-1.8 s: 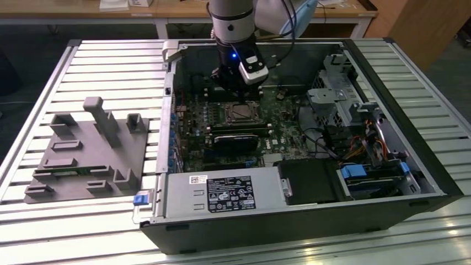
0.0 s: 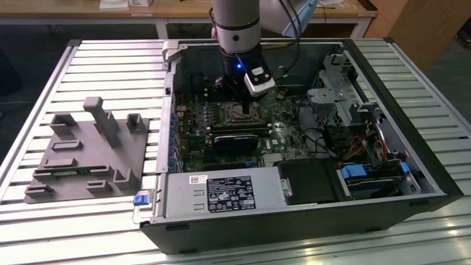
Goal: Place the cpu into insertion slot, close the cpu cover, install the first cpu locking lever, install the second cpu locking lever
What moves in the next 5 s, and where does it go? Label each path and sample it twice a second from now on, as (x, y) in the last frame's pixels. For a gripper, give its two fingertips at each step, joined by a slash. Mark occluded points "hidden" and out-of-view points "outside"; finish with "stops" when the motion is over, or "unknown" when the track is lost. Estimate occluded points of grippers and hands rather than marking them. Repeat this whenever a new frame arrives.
gripper: (246, 116)/(246, 116) (247, 117)/(247, 117) (247, 119)/(247, 119) (248, 120)/(248, 120) (248, 120)/(248, 120) (245, 121)/(245, 121) (241, 122)/(240, 122) stops

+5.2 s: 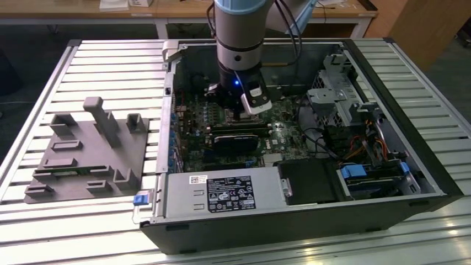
gripper: (238, 122)/(238, 122) (237, 124)/(237, 124) (236, 124)/(235, 124) (234, 124)/(234, 124) (232, 126)/(232, 126) (231, 127)/(231, 127) stops

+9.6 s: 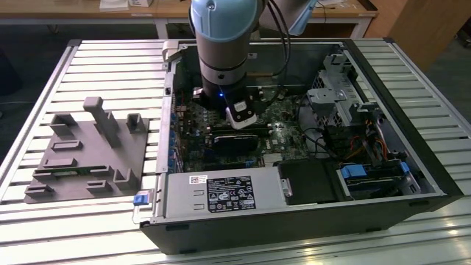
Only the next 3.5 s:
gripper: (225, 121)/(224, 121) (225, 123)/(225, 123) (226, 125)/(225, 125) (231, 124)/(231, 124) (238, 123)/(238, 123) (243, 121)/(243, 121) (244, 120)/(243, 120) (243, 117)/(243, 117)

